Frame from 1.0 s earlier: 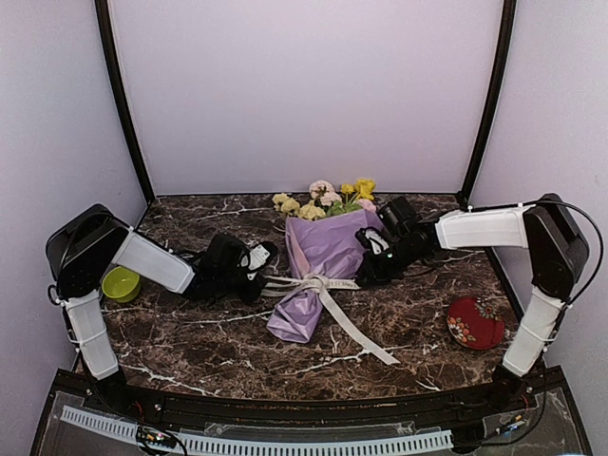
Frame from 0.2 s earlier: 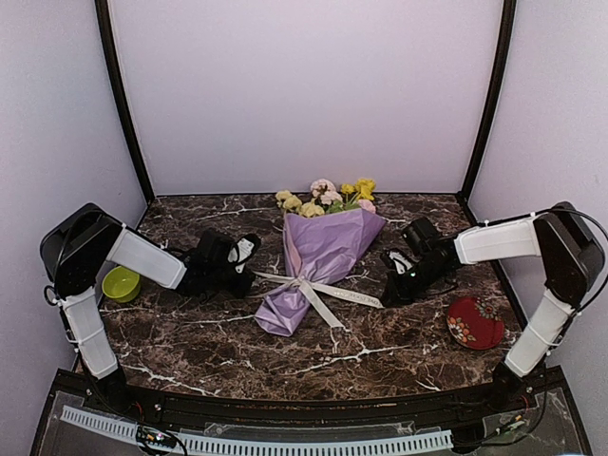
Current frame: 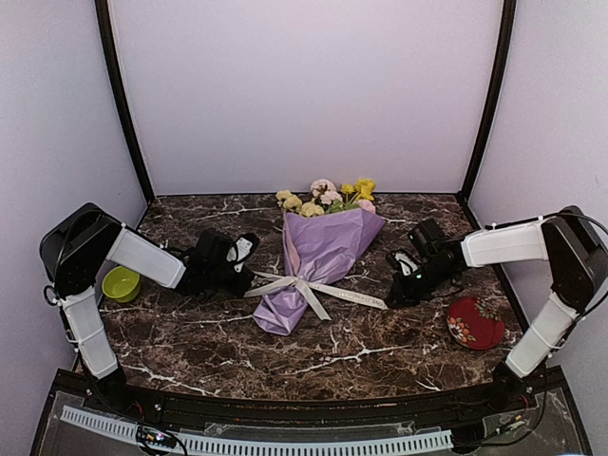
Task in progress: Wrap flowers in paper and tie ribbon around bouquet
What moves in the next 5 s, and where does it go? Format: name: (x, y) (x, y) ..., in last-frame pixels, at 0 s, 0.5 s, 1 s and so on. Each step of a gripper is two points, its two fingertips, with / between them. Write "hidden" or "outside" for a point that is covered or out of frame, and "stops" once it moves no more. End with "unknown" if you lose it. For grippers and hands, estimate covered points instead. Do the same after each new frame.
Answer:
flower bouquet in purple paper: (320, 251) (320, 251) (320, 251) (321, 252) (323, 253) (324, 255) (324, 255) (324, 255) (326, 256) (330, 259) (332, 260)
cream printed ribbon: (312, 291) (313, 290) (313, 290) (321, 292) (328, 295) (334, 297) (334, 297) (334, 298) (333, 298) (331, 305) (330, 310)
robot's left gripper: (250, 276)/(251, 276) (250, 276)/(251, 277) (250, 277)/(250, 277) (252, 281)/(253, 281) (281, 313)/(281, 314) (285, 321)/(285, 322) (285, 321)/(285, 321) (285, 321)/(285, 321) (284, 320)/(284, 320) (280, 311)/(280, 311) (279, 307)/(279, 307)
robot's right gripper: (388, 305)/(388, 305) (390, 312)/(390, 313) (393, 312)/(394, 312) (394, 313)/(394, 313) (394, 277)/(408, 276) (335, 305)/(347, 299) (326, 304)/(338, 299) (327, 301)/(334, 299) (331, 301)/(332, 301) (365, 340)/(365, 340) (386, 363)/(387, 363)

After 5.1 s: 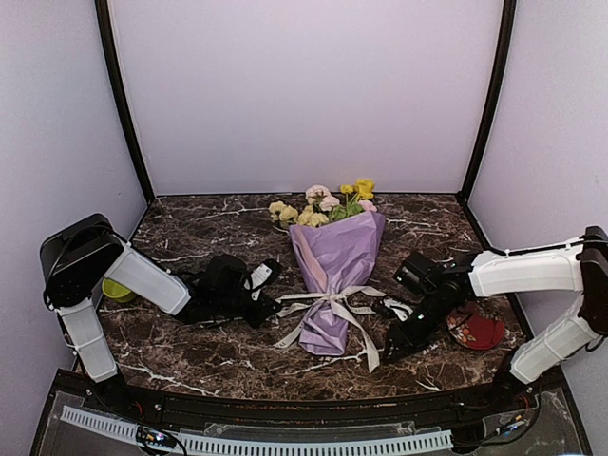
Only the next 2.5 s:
robot's left gripper: (279, 307)/(279, 307) (273, 307)/(274, 307) (269, 307)/(270, 307) (267, 307)/(267, 308) (249, 302)/(265, 310) (232, 243)/(260, 257)
robot's right gripper: (384, 360)/(393, 357) (387, 295)/(404, 295) (386, 302)/(386, 302) (393, 308)/(394, 308) (389, 276)/(416, 279) (443, 216)/(470, 231)

